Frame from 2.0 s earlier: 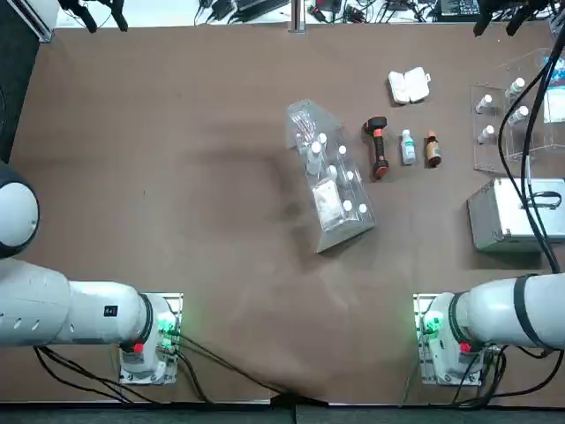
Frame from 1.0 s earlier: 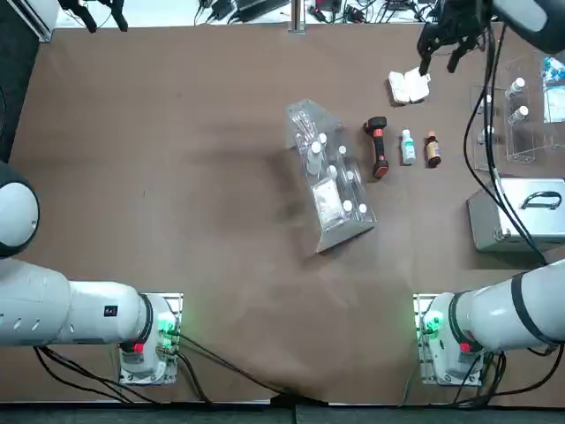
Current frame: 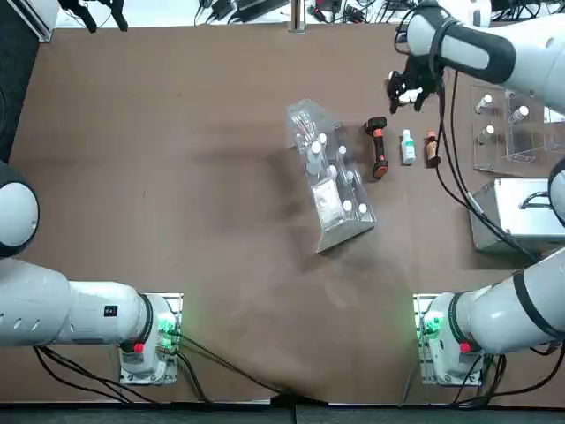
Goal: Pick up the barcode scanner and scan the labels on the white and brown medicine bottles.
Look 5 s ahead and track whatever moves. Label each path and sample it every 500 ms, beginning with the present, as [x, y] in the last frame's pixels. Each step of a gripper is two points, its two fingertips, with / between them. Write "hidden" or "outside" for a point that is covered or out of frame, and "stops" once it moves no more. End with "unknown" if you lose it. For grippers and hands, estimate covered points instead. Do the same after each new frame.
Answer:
black and orange barcode scanner: [378, 147] [378, 147] [378, 147] [378, 147] [378, 147] [378, 147] [379, 145] [389, 135] [409, 134] [425, 142] [428, 151]
right gripper: [393, 112]/[417, 110] [385, 125]/[408, 123] [377, 137]/[400, 136] [373, 142]/[395, 141] [370, 146]/[391, 145] [371, 148]/[387, 147] [374, 148]/[386, 147] [384, 138]/[396, 137] [403, 137]/[416, 136] [418, 146]/[432, 145] [422, 155]/[436, 155]

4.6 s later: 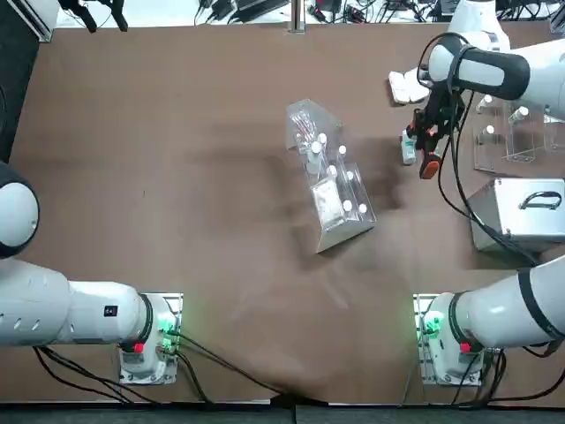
black and orange barcode scanner: [426, 144] [428, 153] [428, 155] [438, 148] [451, 149] [456, 154] [454, 152] [439, 140] [412, 134] [388, 138] [384, 145]
right gripper: [419, 148]/[433, 148] [422, 156]/[436, 156] [421, 160]/[435, 160] [432, 152]/[446, 151] [446, 152]/[460, 149] [451, 156]/[465, 153] [449, 155]/[463, 151] [433, 143]/[448, 140] [407, 137]/[420, 135] [383, 142]/[396, 140] [378, 147]/[391, 146]

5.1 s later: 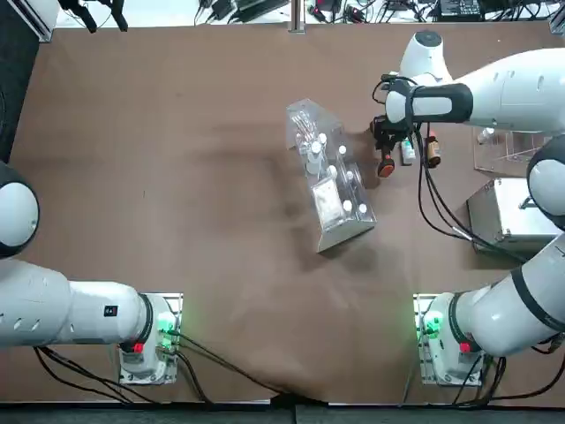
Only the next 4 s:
right gripper: [378, 148]/[391, 148] [379, 153]/[391, 152] [378, 153]/[390, 152] [376, 152]/[391, 151] [374, 143]/[396, 144] [386, 112]/[409, 113] [411, 73]/[437, 75] [439, 40]/[468, 42] [456, 34]/[486, 34]

